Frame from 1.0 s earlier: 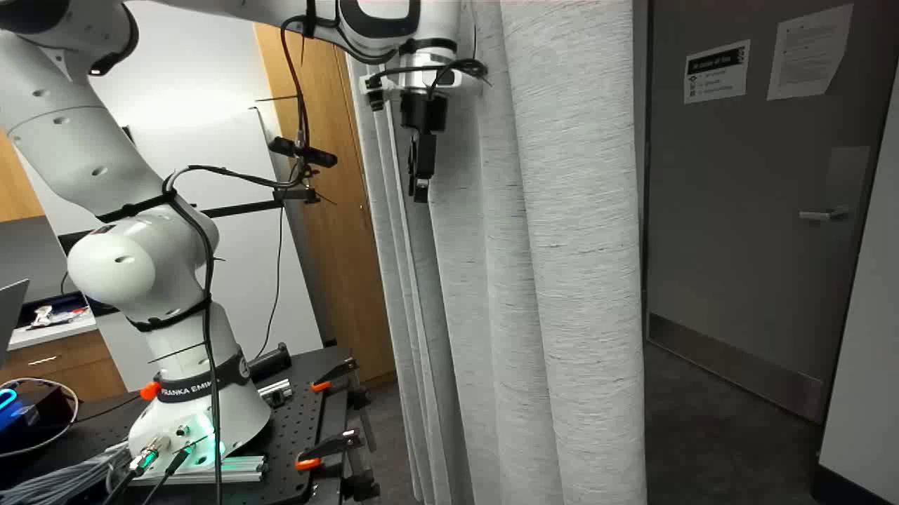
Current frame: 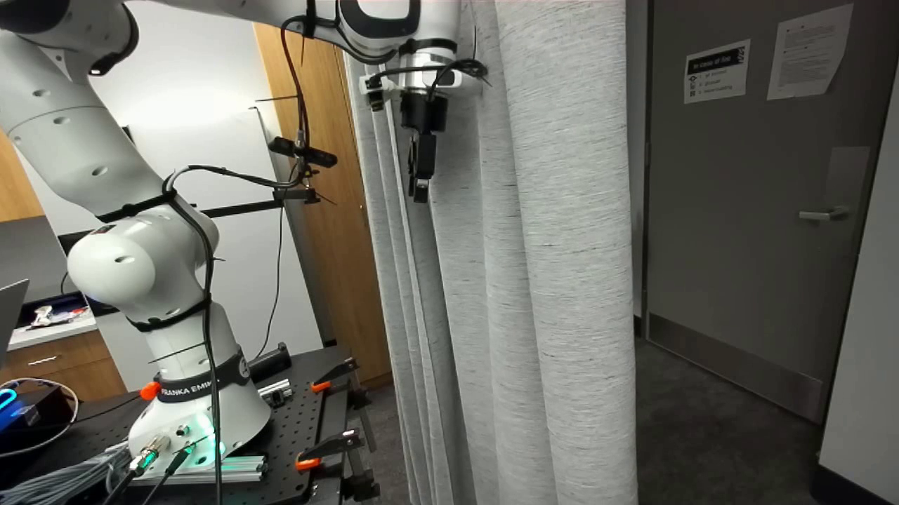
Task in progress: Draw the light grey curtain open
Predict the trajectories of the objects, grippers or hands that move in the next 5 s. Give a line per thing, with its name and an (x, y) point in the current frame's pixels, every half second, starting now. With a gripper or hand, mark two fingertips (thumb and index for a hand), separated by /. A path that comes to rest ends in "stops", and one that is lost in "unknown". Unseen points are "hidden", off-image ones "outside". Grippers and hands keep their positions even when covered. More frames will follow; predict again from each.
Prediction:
gripper: (420, 202)/(415, 197) (420, 202)/(415, 197) (427, 199)/(424, 193) (444, 176)/(445, 171) (485, 106)/(484, 115) (547, 20)/(535, 45) outside outside outside outside outside

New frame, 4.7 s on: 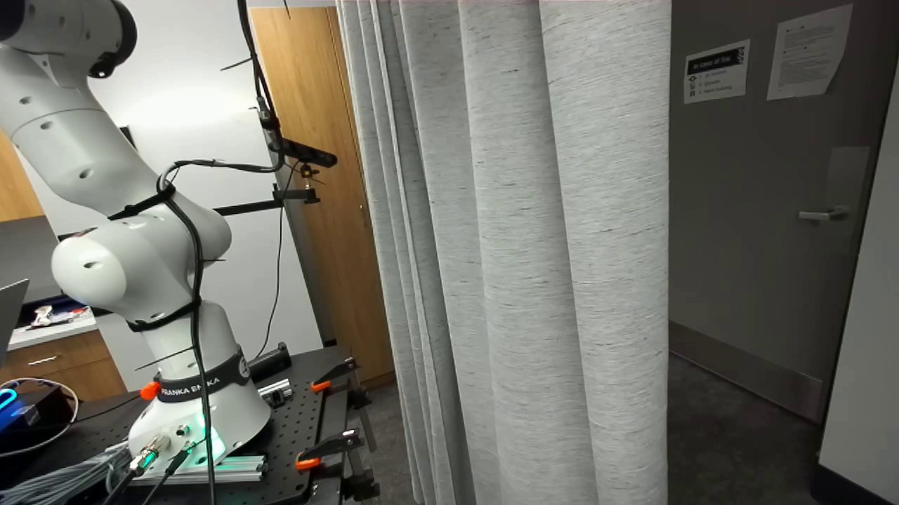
light grey curtain: (523, 243) (495, 249) (475, 249) (460, 246) (449, 248) (439, 255) (421, 260) stops
human hand: outside outside outside outside outside (3, 229)/(7, 236) outside outside outside (4, 215)/(27, 234) (3, 223)/(14, 236)
gripper: outside outside outside outside outside/(440, 0) (416, 13)/(416, 14) (400, 20)/(400, 21) (393, 20)/(393, 21) stops

